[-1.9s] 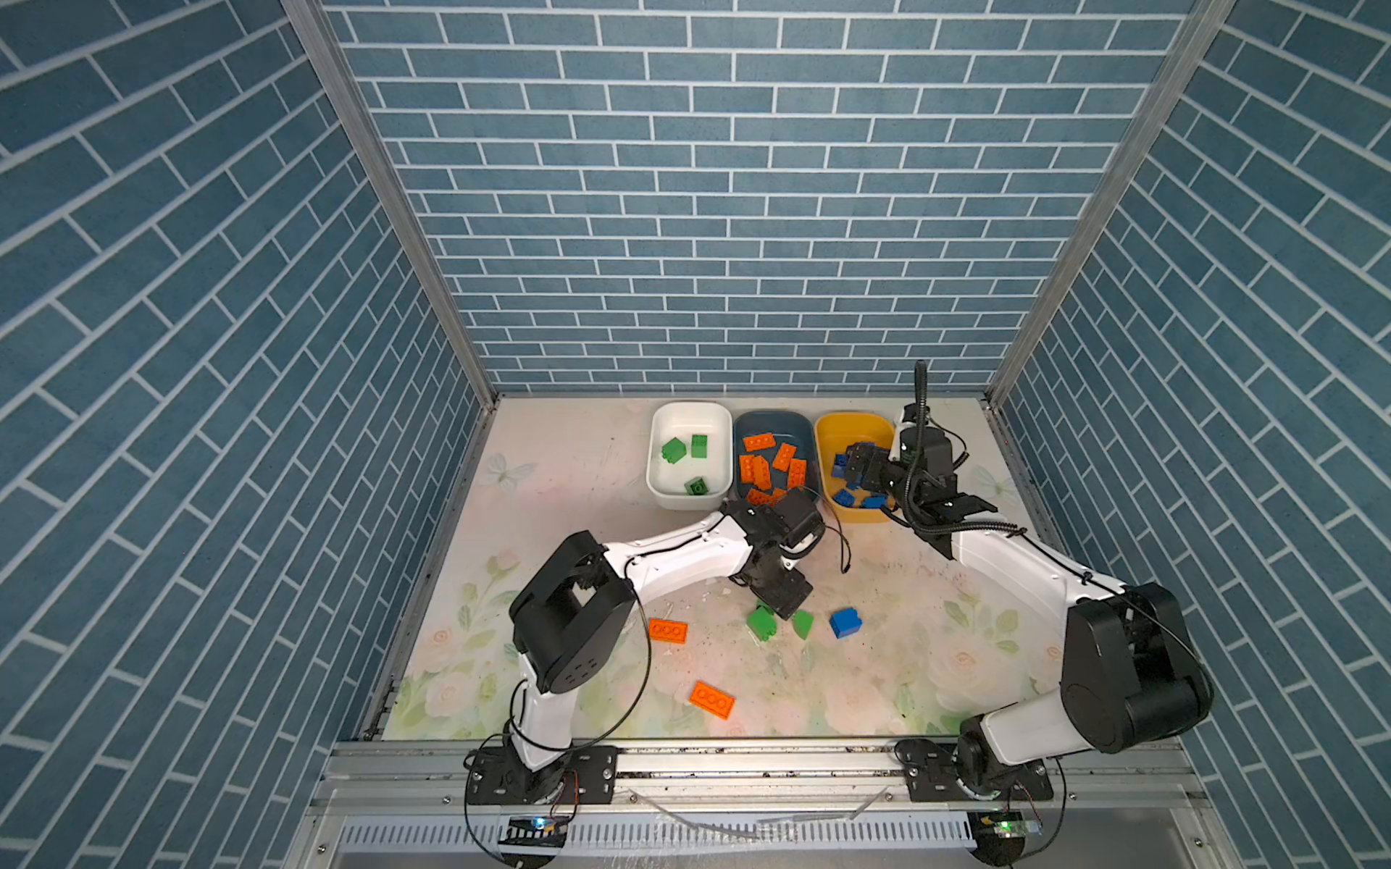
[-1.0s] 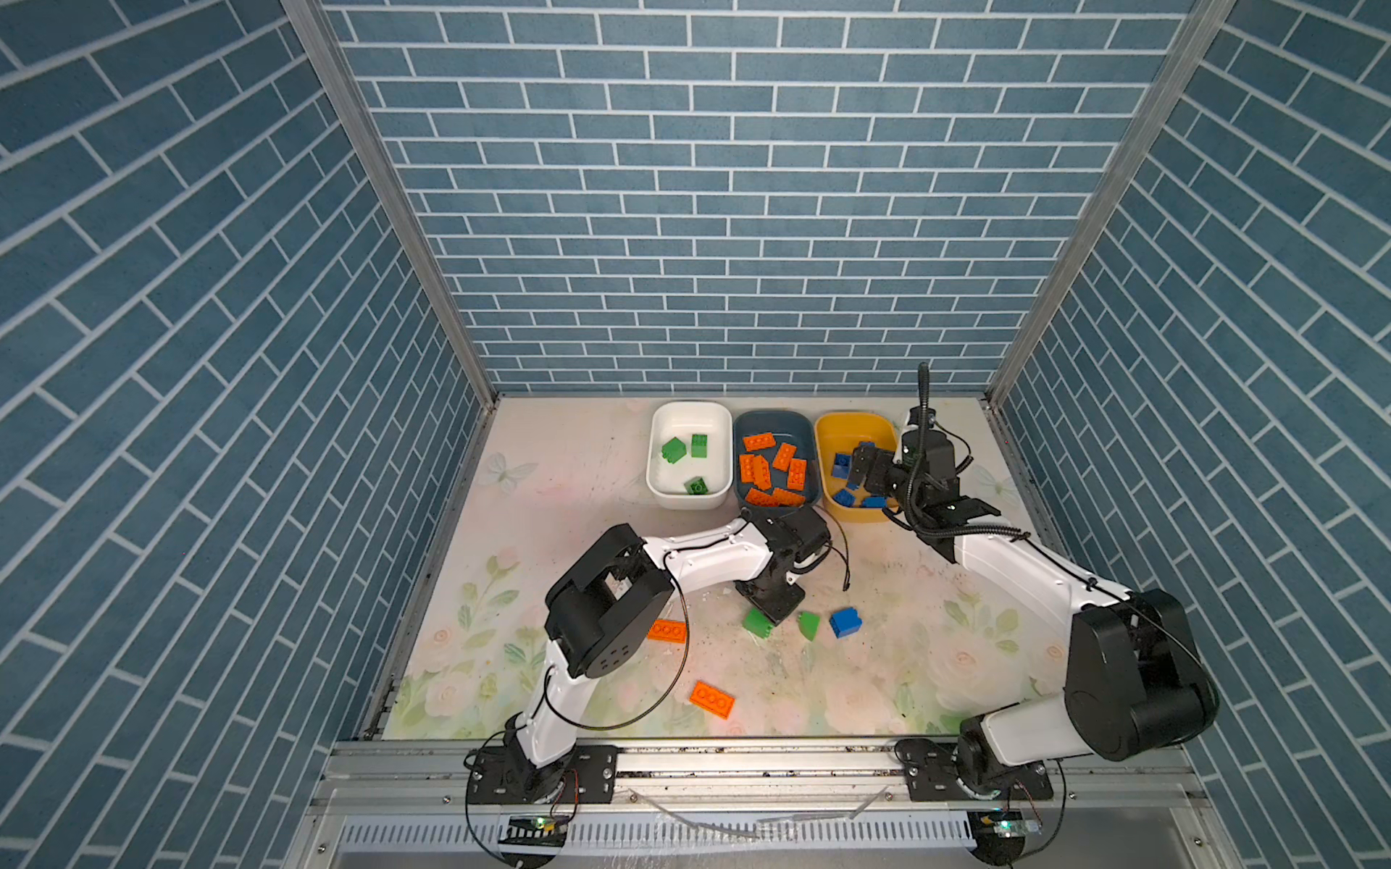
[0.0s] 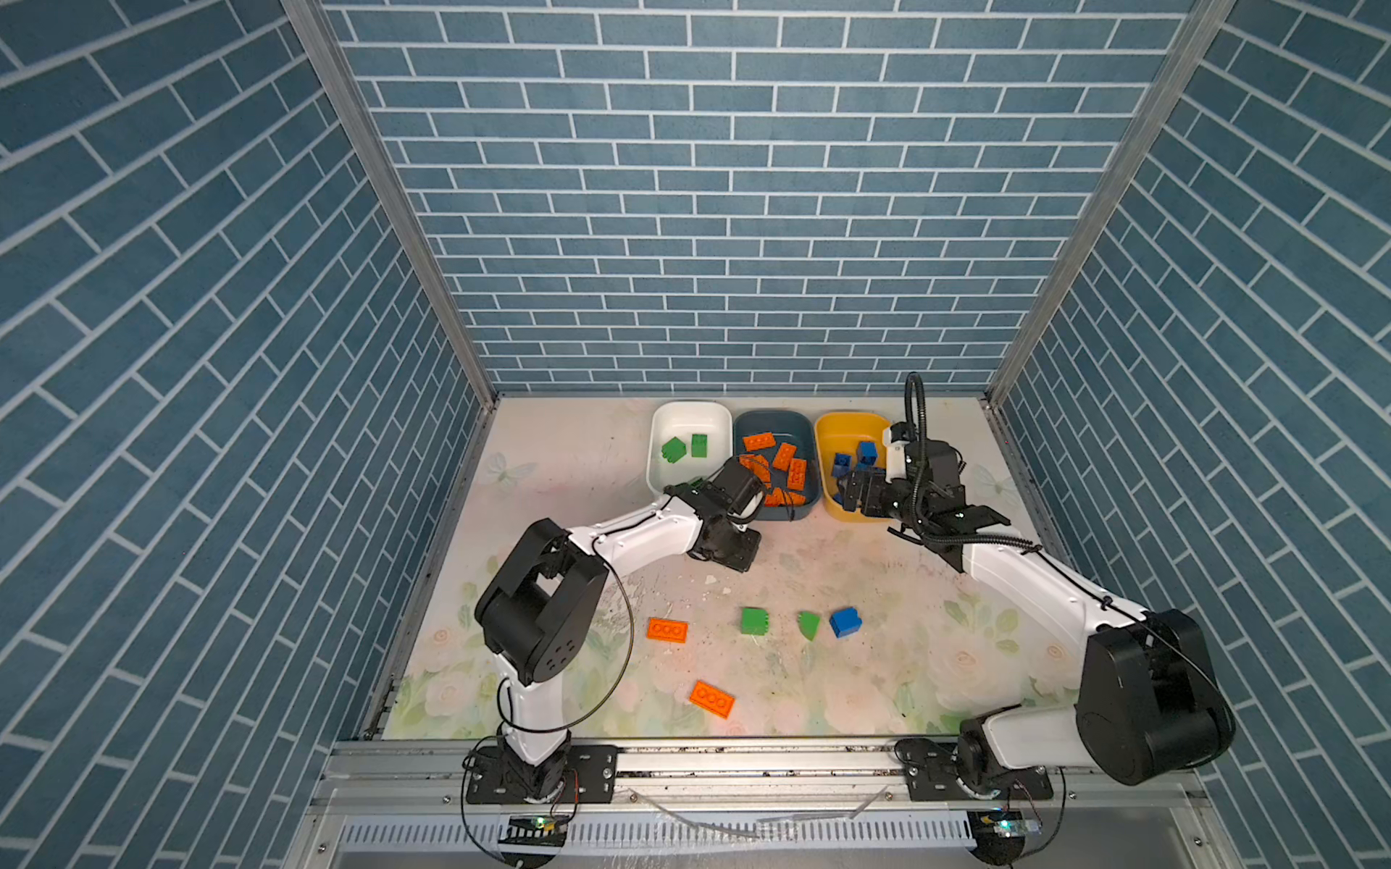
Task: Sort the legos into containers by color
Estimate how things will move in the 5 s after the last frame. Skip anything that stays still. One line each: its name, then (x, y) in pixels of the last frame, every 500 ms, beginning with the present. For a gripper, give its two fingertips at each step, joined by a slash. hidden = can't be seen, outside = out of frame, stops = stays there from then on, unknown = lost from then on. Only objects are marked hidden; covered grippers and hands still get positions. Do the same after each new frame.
green sloped brick: (809, 624) (809, 624) hidden hidden hidden hidden (748, 550) (706, 471) stops
robot's left gripper: (735, 553)/(750, 558) (694, 459)/(709, 459) (677, 447)/(707, 442) (661, 434)/(709, 426) (639, 444)/(687, 432) (623, 446)/(673, 432) (611, 465)/(661, 449) (595, 491)/(646, 473) (594, 534)/(647, 518) (638, 545)/(690, 549) (737, 578)/(759, 627)
robot's right gripper: (839, 480)/(885, 485) (802, 554)/(841, 533) (798, 617)/(815, 580) (805, 646)/(809, 611) (808, 644)/(808, 621) (798, 630)/(798, 613) (737, 548)/(742, 534) (704, 477)/(713, 466) (702, 474)/(719, 453) (720, 481)/(755, 447) (812, 472)/(864, 470)

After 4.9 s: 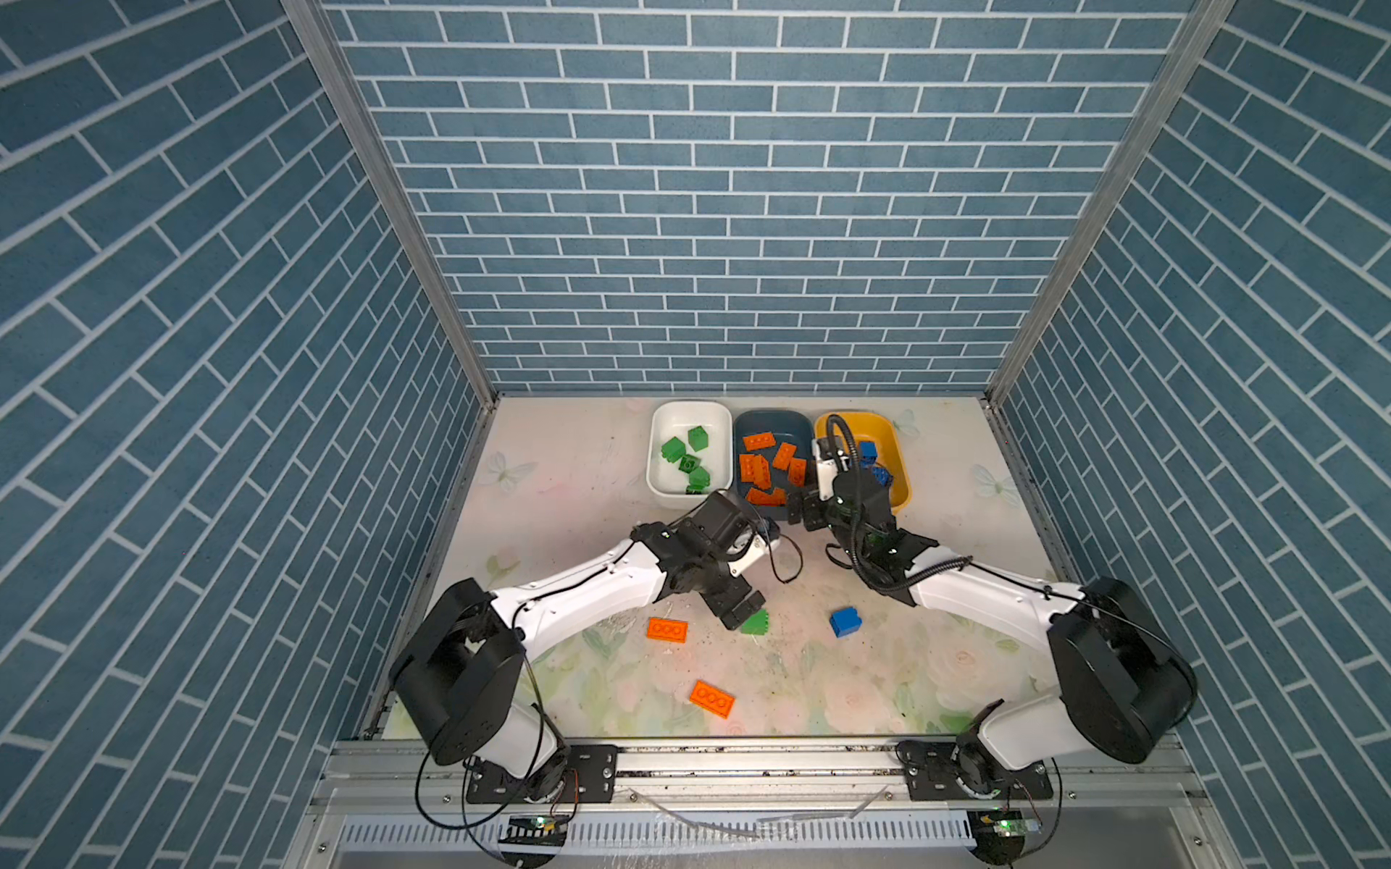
green square brick: (754, 621) hidden hidden hidden hidden hidden hidden (713, 458) stops
robot's left gripper: (727, 567)/(758, 612) (755, 597)/(760, 636) (751, 602)/(755, 619) (712, 480)/(726, 488) (688, 451)/(712, 453) (682, 452)/(729, 452) (673, 446)/(721, 441) (667, 446)/(715, 438) (660, 456)/(708, 445) (652, 470)/(700, 457) (643, 493)/(692, 479)
robot's right gripper: (791, 479)/(841, 469) (836, 479)/(889, 483) (838, 530)/(889, 529) (825, 588)/(870, 586) (820, 616)/(863, 611) (829, 628)/(861, 622) (835, 627)/(856, 622) (836, 622)/(857, 615) (829, 559)/(849, 552) (845, 469)/(864, 467) (848, 442)/(866, 442)

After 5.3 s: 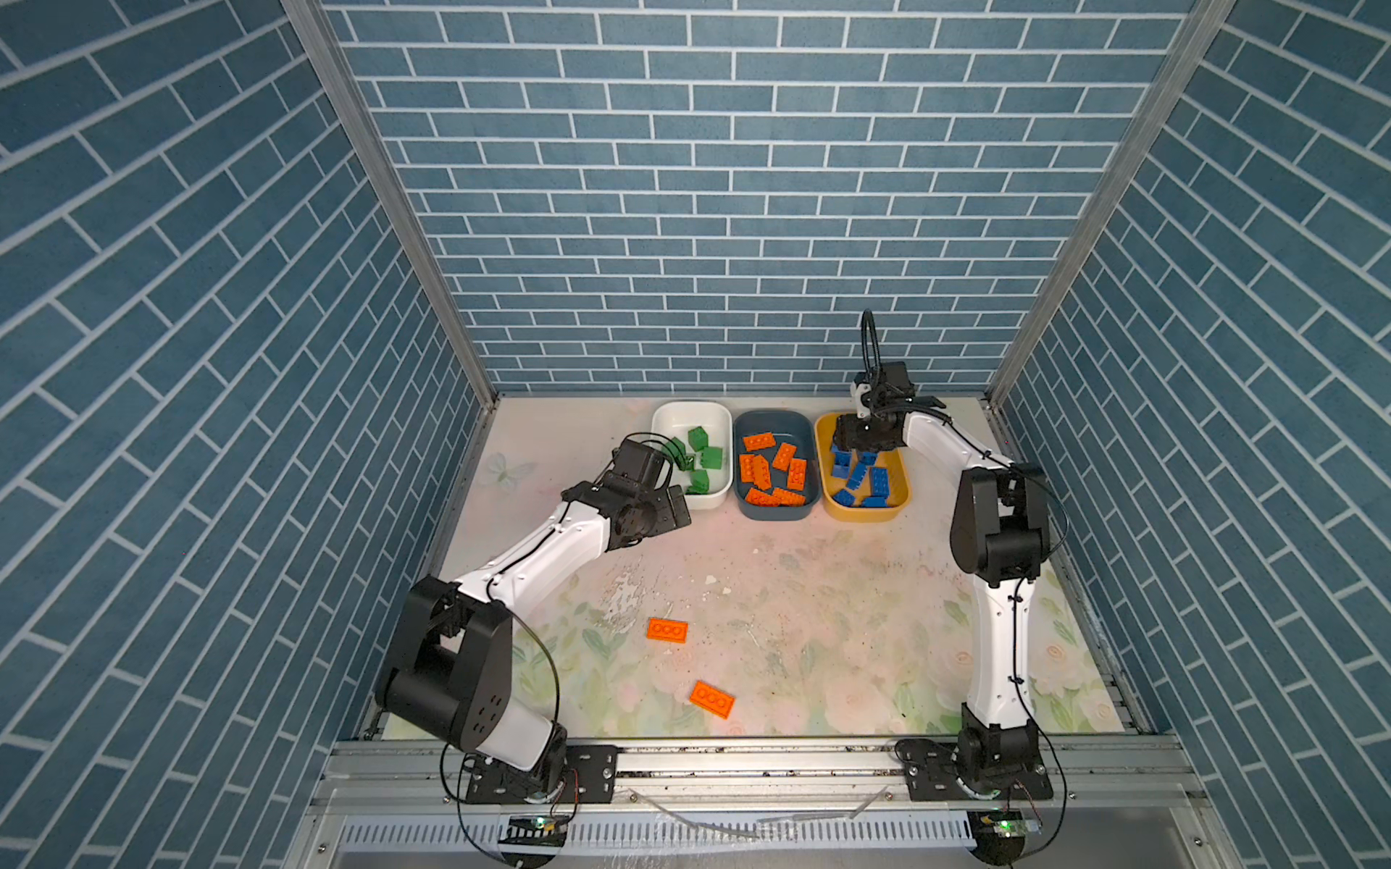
flat orange brick: (667, 630) (667, 630) (667, 630) hidden hidden hidden hidden hidden (778, 448) stops
robot's left gripper: (631, 528)/(680, 511) (640, 586)/(693, 586) (646, 624)/(697, 633) (653, 630)/(690, 637) (666, 610)/(700, 619) (742, 507)/(774, 515) (769, 442)/(799, 448) (761, 442)/(801, 443) (743, 435)/(791, 434) (607, 484)/(660, 467) (538, 559)/(589, 528)
robot's right gripper: (832, 438)/(860, 439) (827, 425)/(868, 429) (821, 435)/(859, 443) (816, 437)/(855, 445) (819, 446)/(859, 452) (826, 470)/(868, 477) (859, 472)/(904, 486) (847, 494)/(885, 503) (797, 528)/(825, 513) (743, 630)/(760, 593) (702, 699)/(714, 654)

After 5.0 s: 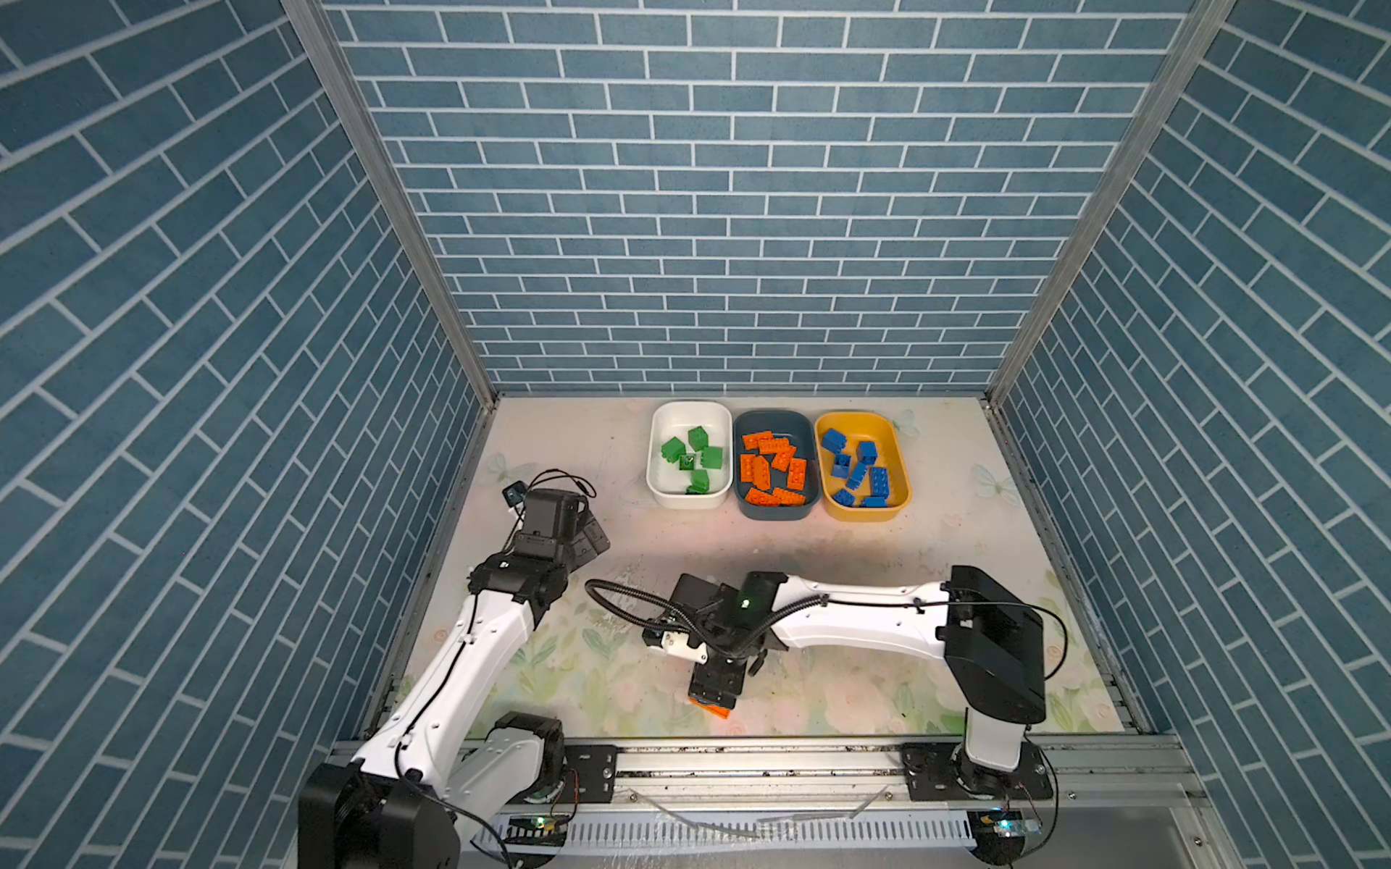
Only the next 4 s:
flat orange brick: (711, 697) (711, 702) hidden (756, 604) (756, 604) (756, 604) hidden hidden (765, 469)
robot's left gripper: (538, 559)/(589, 528) (509, 581)/(557, 543) (530, 577)/(577, 541) (580, 561)/(628, 535) (585, 562)/(632, 536) (594, 562)/(641, 537) (638, 530)/(685, 514) (655, 488)/(703, 473) (558, 483)/(611, 462)
robot's right gripper: (702, 699)/(714, 654) (715, 712)/(720, 668) (744, 644)/(755, 611) (754, 601)/(771, 575) (743, 609)/(762, 583) (749, 610)/(759, 596) (756, 561)/(768, 550) (785, 471)/(798, 465) (782, 463)/(825, 448)

